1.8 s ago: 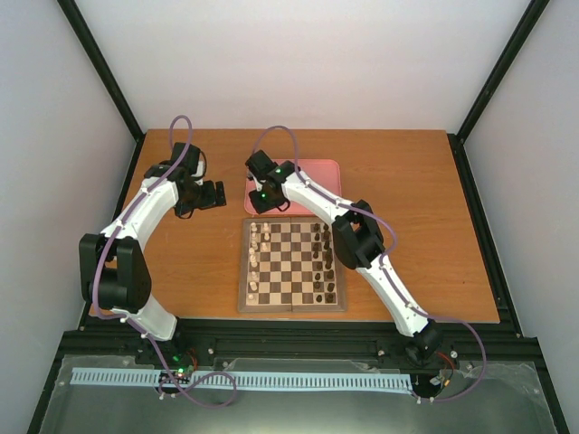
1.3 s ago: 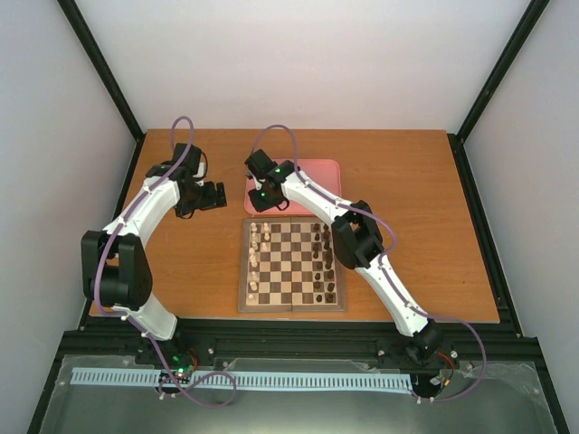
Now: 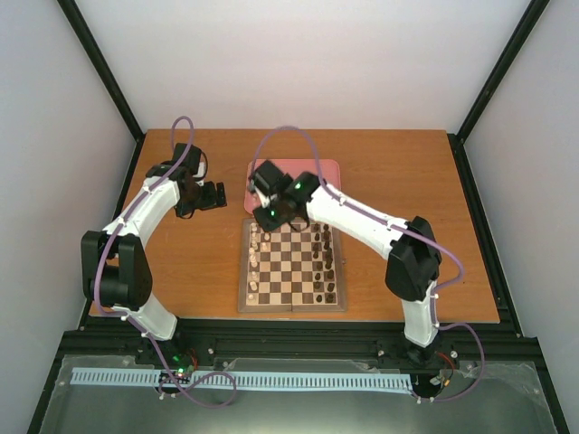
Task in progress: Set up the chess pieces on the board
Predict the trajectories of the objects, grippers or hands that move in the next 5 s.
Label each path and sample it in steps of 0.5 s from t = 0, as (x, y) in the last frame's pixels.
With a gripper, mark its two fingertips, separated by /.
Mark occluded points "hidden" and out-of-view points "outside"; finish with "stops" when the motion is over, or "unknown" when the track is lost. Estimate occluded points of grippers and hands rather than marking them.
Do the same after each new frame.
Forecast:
robot's right gripper: (266, 220)/(268, 219) (269, 246)/(272, 244) (263, 251)/(266, 249) (260, 253)/(263, 252) (260, 253)/(263, 251) (259, 256)/(267, 250) (260, 245)/(271, 237) (259, 200)/(270, 196) (259, 188)/(269, 184) (260, 194)/(270, 191) (262, 191)/(268, 189)

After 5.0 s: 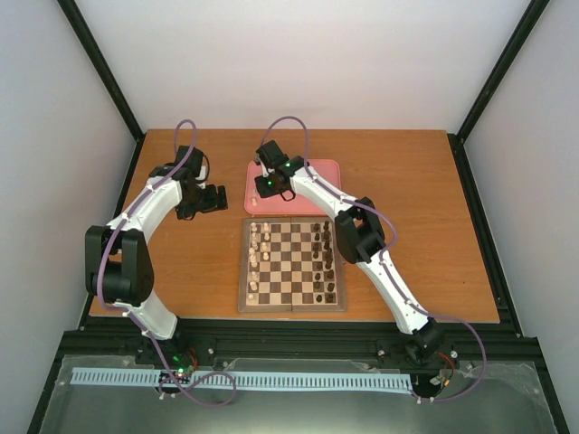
robot's right gripper: (262, 191)/(268, 189) (263, 192)/(269, 190) (266, 191)/(268, 190) (272, 182)/(274, 181) (269, 253)/(271, 252) (259, 257)/(261, 256) (259, 262)/(261, 261) (260, 263)/(262, 261) (259, 264)/(264, 260) (257, 263)/(266, 255) (254, 234)/(265, 226)

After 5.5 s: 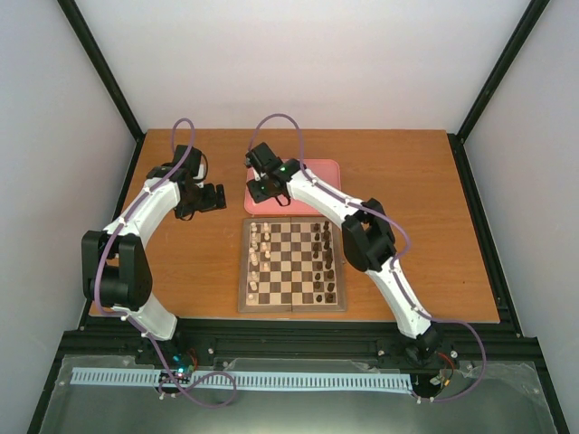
robot's right gripper: (254, 193)/(264, 189) (261, 187)/(271, 183) (264, 186)/(274, 182) (265, 183)/(269, 182) (267, 182)/(270, 181) (262, 205)/(265, 203) (271, 264)/(274, 262) (260, 270)/(262, 268) stops

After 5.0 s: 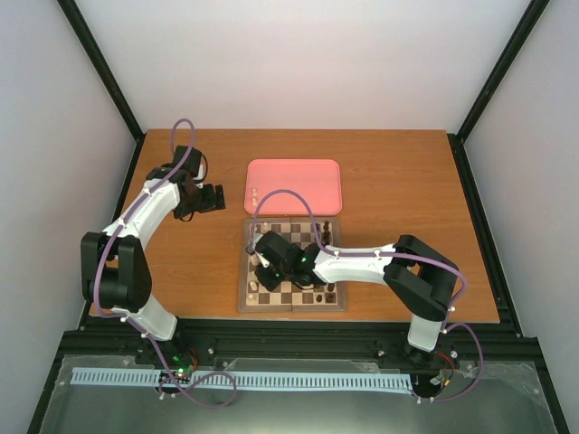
robot's right gripper: (258, 272)/(261, 269) (260, 273)/(265, 268) (258, 264)/(267, 256) (247, 219)/(257, 211) (245, 197)/(254, 193) (249, 197)/(257, 194) (250, 202)/(257, 199) (252, 203)/(258, 200) (254, 198)/(257, 197) (258, 182)/(261, 180) (269, 243)/(271, 241)

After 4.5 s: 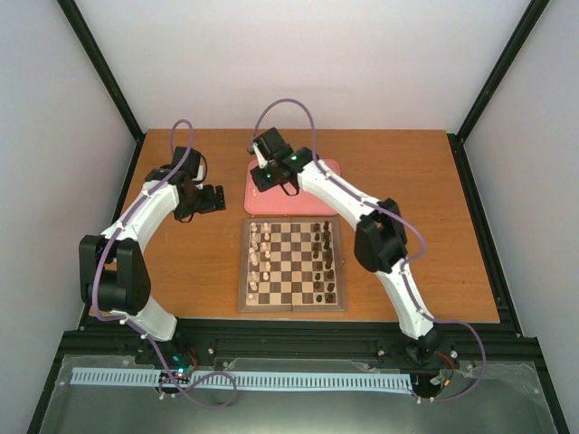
robot's right gripper: (259, 180)/(261, 178) (270, 248)/(273, 246) (276, 287)/(278, 285) (269, 288)/(271, 286) (261, 287)/(263, 284) (260, 285)/(262, 282) (261, 285)/(263, 282) (260, 286)/(265, 280) (263, 284)/(270, 275) (254, 220)/(270, 209) (251, 192)/(264, 185)

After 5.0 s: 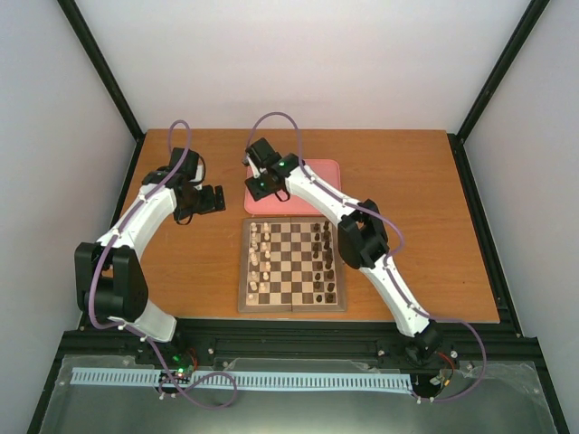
robot's right gripper: (251, 192)/(264, 186) (251, 191)/(263, 186) (249, 192)/(260, 187) (252, 191)/(259, 188) (255, 187)/(257, 186) (259, 172)/(262, 170) (273, 276)/(275, 274) (269, 291)/(271, 289) (259, 291)/(261, 288) (258, 296)/(259, 294) (257, 297)/(259, 295)

